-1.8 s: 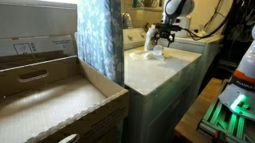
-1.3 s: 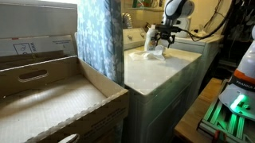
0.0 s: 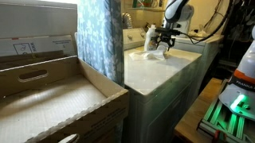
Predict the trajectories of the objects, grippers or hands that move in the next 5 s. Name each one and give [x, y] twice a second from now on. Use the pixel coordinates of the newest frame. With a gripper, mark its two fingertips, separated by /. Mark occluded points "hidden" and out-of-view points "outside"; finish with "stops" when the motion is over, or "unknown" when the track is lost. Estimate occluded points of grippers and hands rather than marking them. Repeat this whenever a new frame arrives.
translucent white bottle cap: [161, 50] [162, 49] [164, 49] [175, 36] [178, 25] [173, 18] [172, 11] hidden hidden hidden hidden
gripper: [168, 51]/[158, 48] [165, 53]/[158, 51] [168, 52]/[160, 51] [179, 40]/[171, 42] [181, 20]/[173, 25] [178, 16]/[170, 21] [174, 5]/[166, 11] [165, 7]/[158, 12] [164, 6]/[158, 10] [161, 12]/[154, 15] [160, 13]/[153, 15]

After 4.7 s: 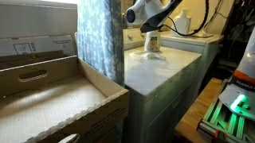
gripper: [160, 14]/[153, 16] [160, 14]/[153, 16] [159, 15]/[152, 16] [159, 16]/[152, 16] [157, 17]/[150, 17] [157, 19]/[150, 20] [158, 20]/[151, 20] [158, 20]/[151, 21] [157, 23]/[150, 23] [159, 23]/[149, 23] [159, 16]/[148, 16]

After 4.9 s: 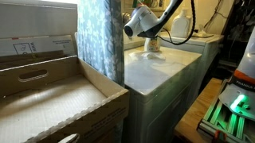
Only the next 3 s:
gripper: [159, 17]/[149, 17] [160, 11]/[149, 12] [157, 6]/[145, 9] [153, 5]/[142, 8] [152, 8]/[140, 8] [161, 4]/[148, 6] outside

